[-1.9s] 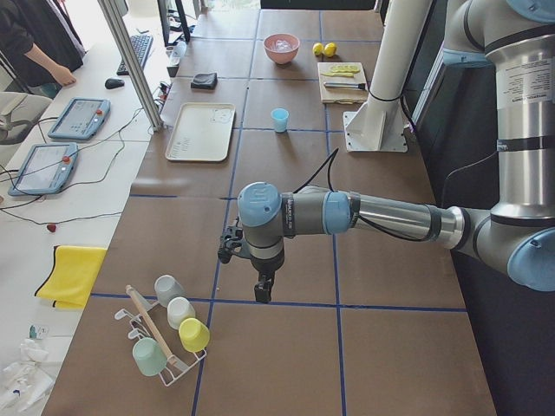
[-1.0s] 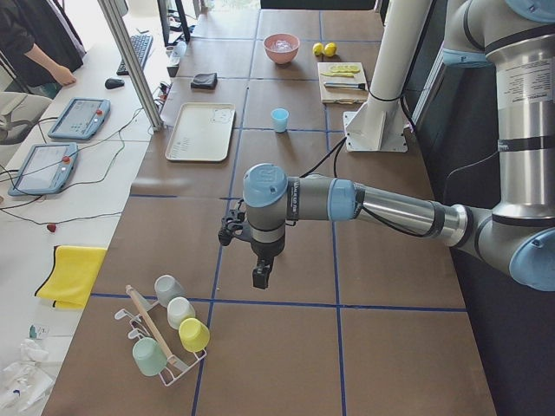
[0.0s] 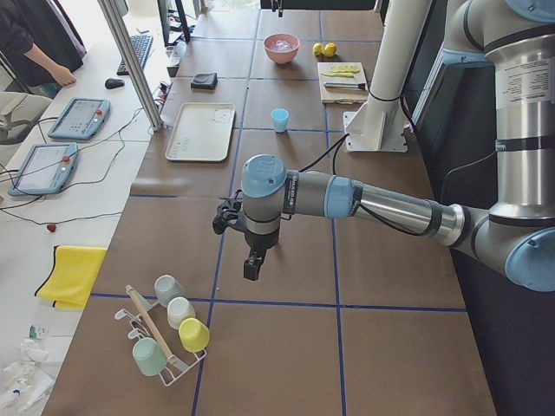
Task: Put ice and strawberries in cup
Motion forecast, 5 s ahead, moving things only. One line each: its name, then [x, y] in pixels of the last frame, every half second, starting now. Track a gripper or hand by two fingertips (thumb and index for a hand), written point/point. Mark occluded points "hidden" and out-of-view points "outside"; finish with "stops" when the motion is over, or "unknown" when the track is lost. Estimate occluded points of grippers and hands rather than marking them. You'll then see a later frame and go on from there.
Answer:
clear ice cube: [286, 46] [286, 46] [286, 46] [286, 46] [286, 45] [286, 45] [285, 42] [279, 32] [273, 23] [275, 49] [277, 74]
robot's left gripper: [255, 276]/[268, 248] [255, 273]/[267, 244] [254, 271]/[267, 243] [254, 270]/[267, 242] [253, 270]/[267, 242] [253, 270]/[267, 242] [253, 270]/[267, 242] [254, 268]/[267, 240] [254, 264]/[267, 236] stops
robot's right gripper: [280, 15]/[274, 10] [282, 34]/[277, 27] [286, 42]/[281, 34] [287, 45]/[282, 38] [287, 45]/[282, 39] [286, 44]/[284, 41] [287, 41]/[285, 39] [283, 25]/[281, 23] [273, 22]/[271, 20] [269, 39]/[269, 37] [278, 71]/[277, 69]

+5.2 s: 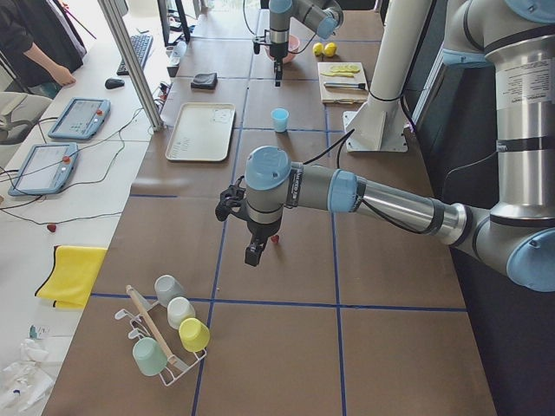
clear ice cube: [277, 86] [277, 104] [279, 109] [281, 112] hidden hidden hidden hidden hidden hidden hidden
robot's right gripper: [278, 85]/[278, 82] [278, 104]/[278, 101] [281, 109]/[281, 105] [281, 110]/[280, 101] [278, 106]/[276, 94] [269, 79]/[266, 69] [269, 51]/[264, 42] [277, 30]/[269, 22] [284, 23]/[276, 15] [282, 30]/[274, 23] [282, 42]/[275, 35]

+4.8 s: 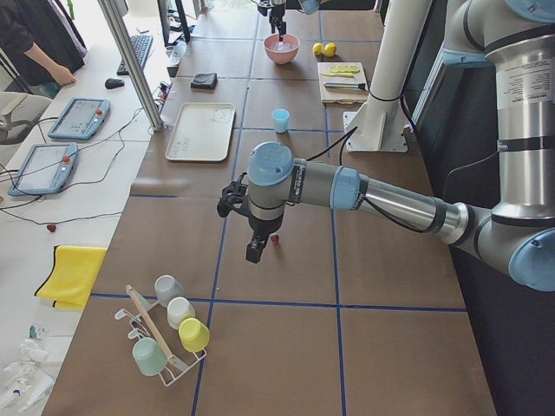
clear ice cube: [284, 48] [284, 48] [284, 48] [284, 48] [284, 48] [284, 48] [284, 48] [283, 49] [281, 59] [278, 70] [276, 80]
person's hand: [75, 79]/[72, 84] [77, 77]/[73, 82] [79, 75]/[75, 81] [78, 75]/[74, 80] [75, 75]/[71, 81] [76, 77]/[71, 83] [76, 79]/[71, 85] [76, 81]/[71, 87] [69, 75]/[63, 81] [61, 69]/[56, 75] [55, 63]/[49, 69]
robot's right gripper: [281, 39]/[274, 31] [283, 45]/[276, 39] [284, 47]/[277, 40] [285, 46]/[278, 40] [286, 47]/[280, 41] [286, 48]/[281, 42] [286, 48]/[282, 44] [284, 45]/[282, 42] [275, 34]/[274, 32] [272, 46]/[272, 43] [276, 80]/[277, 77]

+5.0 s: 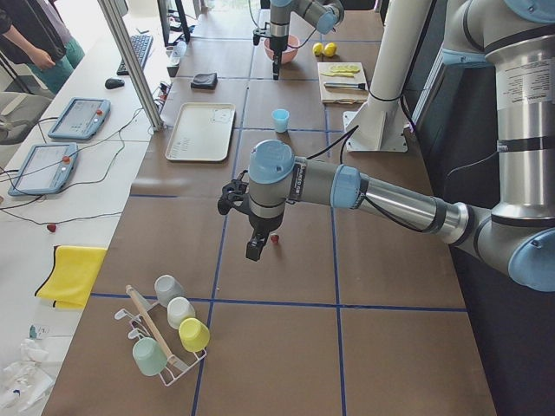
clear ice cube: [276, 79] [277, 95] [279, 111] hidden hidden hidden hidden hidden hidden hidden hidden
robot's right gripper: [276, 77]/[277, 74] [278, 108]/[279, 105] [280, 113]/[281, 109] [281, 112]/[281, 108] [278, 108]/[280, 96] [270, 82]/[271, 70] [269, 51]/[266, 41] [274, 31]/[269, 22] [280, 35]/[274, 27] [279, 38]/[277, 30] [279, 38]/[281, 31]

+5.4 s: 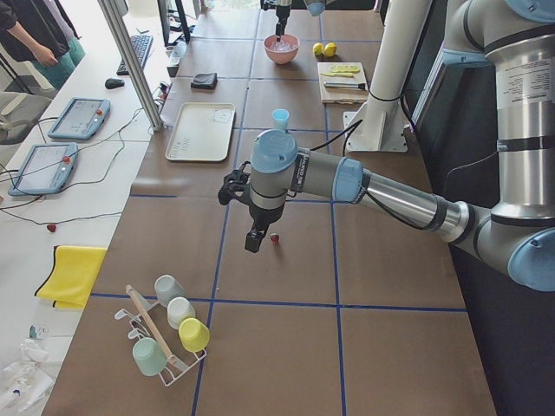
clear ice cube: [280, 45] [280, 45] [280, 45] [280, 45] [280, 45] [279, 41] [276, 30] [272, 26] [271, 36] [273, 64] [276, 91]
robot's right gripper: [279, 39]/[283, 33] [281, 42]/[285, 36] [281, 42]/[284, 37] [280, 43]/[283, 38] [280, 42]/[282, 39] [280, 42]/[281, 39] [276, 31]/[277, 29] [273, 19]/[272, 16] [269, 33]/[268, 31] [273, 62]/[273, 59] [276, 90]/[276, 87]

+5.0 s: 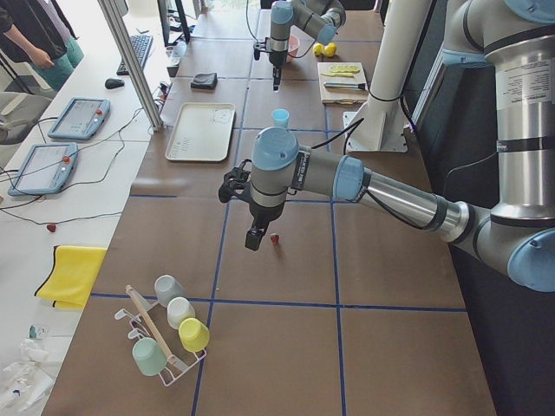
clear ice cube: [276, 90] [276, 98] [276, 106] [277, 112] hidden hidden hidden hidden hidden hidden hidden
robot's left gripper: [255, 246]/[269, 219] [255, 246]/[269, 219] [255, 246]/[269, 219] [255, 246]/[269, 219] [255, 246]/[269, 219] [254, 245]/[268, 218] [254, 240]/[267, 213] [257, 231]/[268, 205] [265, 216]/[273, 191] [268, 220]/[275, 198] [268, 231]/[274, 209]
robot's right gripper: [276, 88]/[276, 85] [277, 105]/[277, 102] [279, 109]/[279, 105] [277, 110]/[277, 101] [267, 101]/[267, 88] [250, 71]/[249, 61] [244, 31]/[240, 22] [260, 4]/outside outside stops

